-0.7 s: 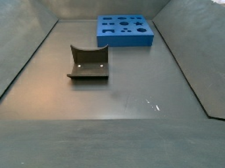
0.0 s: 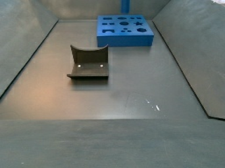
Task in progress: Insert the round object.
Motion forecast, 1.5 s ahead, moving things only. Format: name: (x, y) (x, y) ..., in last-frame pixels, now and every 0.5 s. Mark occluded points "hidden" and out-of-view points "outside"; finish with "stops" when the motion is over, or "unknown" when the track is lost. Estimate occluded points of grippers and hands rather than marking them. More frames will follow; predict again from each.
blue round peg: (125, 6) (124, 10) (125, 11) (126, 13)

